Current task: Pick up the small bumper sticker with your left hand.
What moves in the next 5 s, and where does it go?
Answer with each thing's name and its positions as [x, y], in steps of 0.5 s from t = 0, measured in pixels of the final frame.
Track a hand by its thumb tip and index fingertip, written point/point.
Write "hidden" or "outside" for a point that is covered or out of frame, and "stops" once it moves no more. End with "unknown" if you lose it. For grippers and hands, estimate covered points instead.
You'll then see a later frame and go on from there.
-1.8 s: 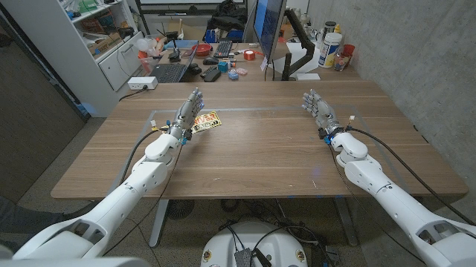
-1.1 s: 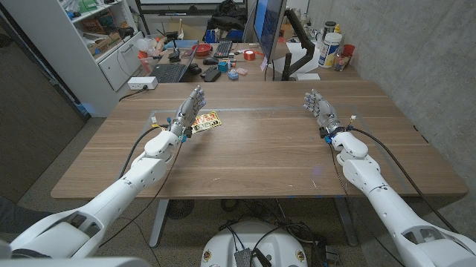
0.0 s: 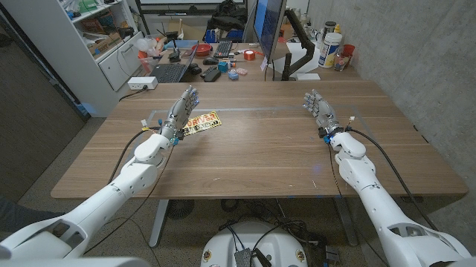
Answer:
left robot hand: [196, 90]/[191, 86] [192, 91]/[187, 88] [188, 93]/[184, 90] [185, 93]/[181, 91] [182, 93]/[178, 91] [178, 92]/[175, 90] [173, 91]/[172, 89] [170, 90]/[171, 88] [169, 90]/[169, 87] [172, 91]/[170, 87] [176, 93]/[173, 87]

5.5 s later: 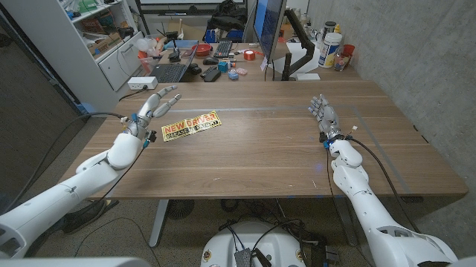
left robot hand: [180, 96]/[176, 87] [183, 97]/[179, 87] [182, 99]/[178, 88] [181, 102]/[176, 87] [182, 104]/[179, 88] [181, 106]/[180, 88] [179, 109]/[179, 88] [177, 113]/[181, 91] [179, 116]/[185, 94] [182, 119]/[190, 97] [184, 122]/[192, 103]

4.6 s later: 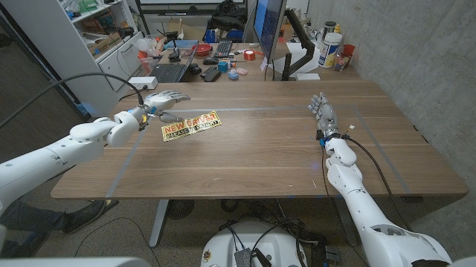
left robot hand: [183, 119]/[190, 98] [184, 123]/[192, 104] [184, 125]/[191, 106] [185, 127]/[194, 107] [188, 129]/[197, 109] [191, 132]/[198, 112] [194, 131]/[199, 114] [196, 130]/[199, 116] [199, 130]/[201, 119] stops

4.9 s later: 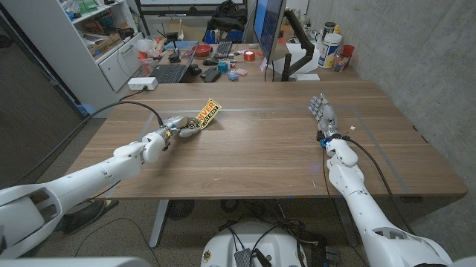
yellow bumper sticker: [199, 120] [198, 120] [196, 121] [195, 121] [194, 121] [193, 121] [190, 120] [187, 116] [185, 111] [184, 105] [182, 99]
left robot hand: [200, 129]/[199, 122] [199, 128]/[198, 122] [195, 128]/[197, 123] [193, 128]/[196, 123] [192, 129]/[194, 123] [190, 129]/[191, 124] [188, 127]/[188, 122] [187, 123]/[185, 118] [186, 118]/[183, 113] [185, 113]/[182, 108] [184, 107]/[180, 102]

